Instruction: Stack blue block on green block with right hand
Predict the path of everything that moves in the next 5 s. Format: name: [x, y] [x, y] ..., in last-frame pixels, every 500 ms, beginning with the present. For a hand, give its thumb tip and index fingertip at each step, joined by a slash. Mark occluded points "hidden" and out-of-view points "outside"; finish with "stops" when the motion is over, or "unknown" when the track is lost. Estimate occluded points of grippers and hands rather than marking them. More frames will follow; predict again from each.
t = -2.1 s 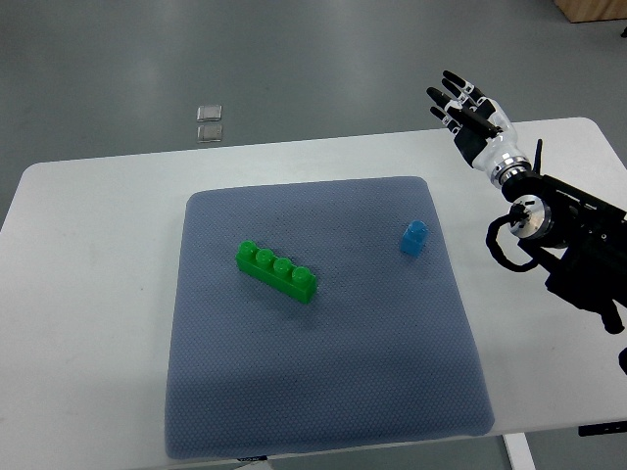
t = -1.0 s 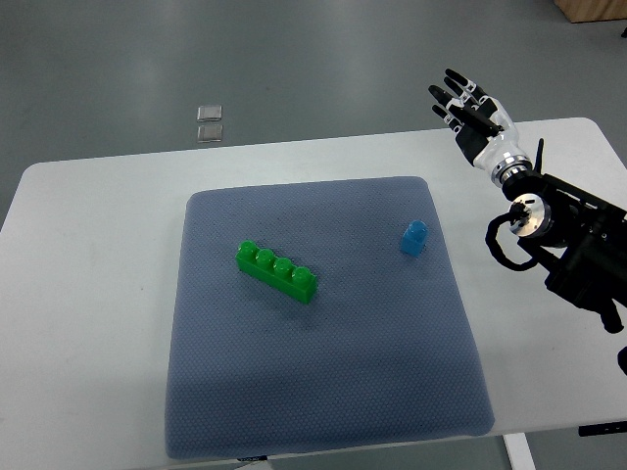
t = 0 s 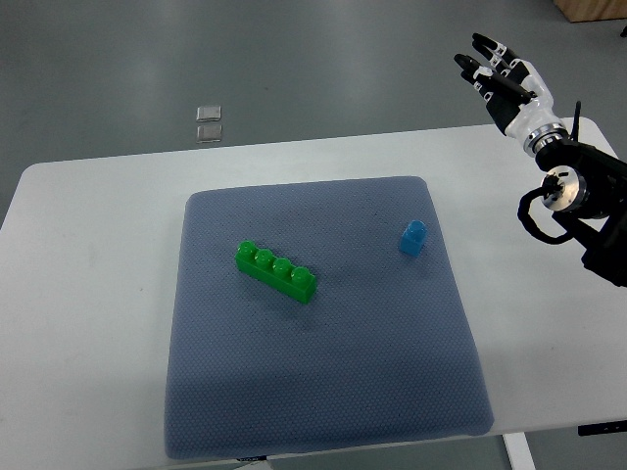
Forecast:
white and black robot hand: [477, 77]/[456, 58] [439, 120]/[413, 82] [435, 180]/[395, 150] [438, 213]/[398, 190] [434, 232]/[395, 212] [430, 242]/[391, 222] [428, 247]/[390, 228] [430, 249]/[393, 229] [430, 248]/[394, 230] [425, 244]/[395, 230] [422, 241]/[396, 231]

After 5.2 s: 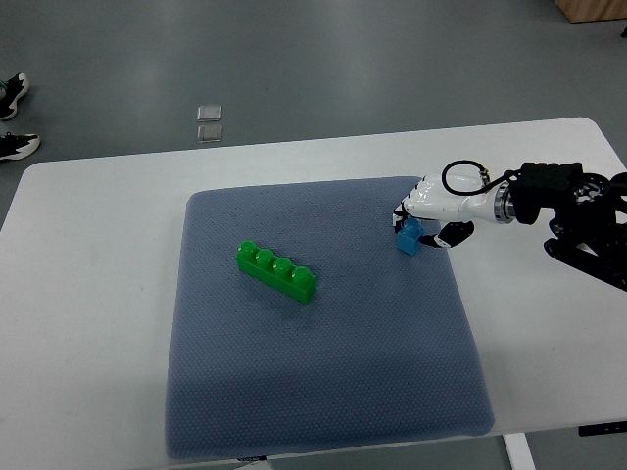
blue block: [410, 237] [400, 224] [372, 216] [306, 238] [293, 246] [291, 242] [287, 248] [284, 255] [281, 260] stops
white and black robot hand: [420, 240]/[397, 231] [410, 228]/[387, 220] [383, 219]/[358, 212] [318, 239]/[290, 235] [305, 246]/[277, 244] [303, 241]/[276, 239] [300, 247]/[272, 246] [296, 254]/[268, 253] [293, 259]/[265, 258] stops

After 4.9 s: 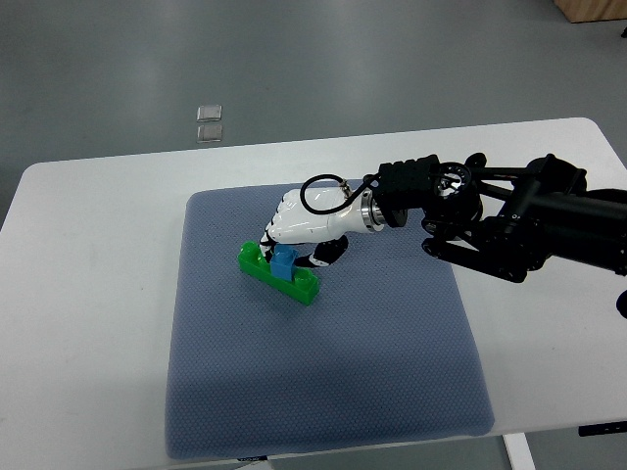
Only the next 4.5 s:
white and black robot hand: [296, 261]/[267, 260] [294, 267]/[266, 265] [294, 267]/[266, 265] [298, 259]/[268, 254] [310, 236]/[275, 226] [322, 214]/[281, 198] [331, 164]/[297, 131] [369, 89]/[373, 50] [413, 98]/[399, 78] [427, 107]/[406, 88]

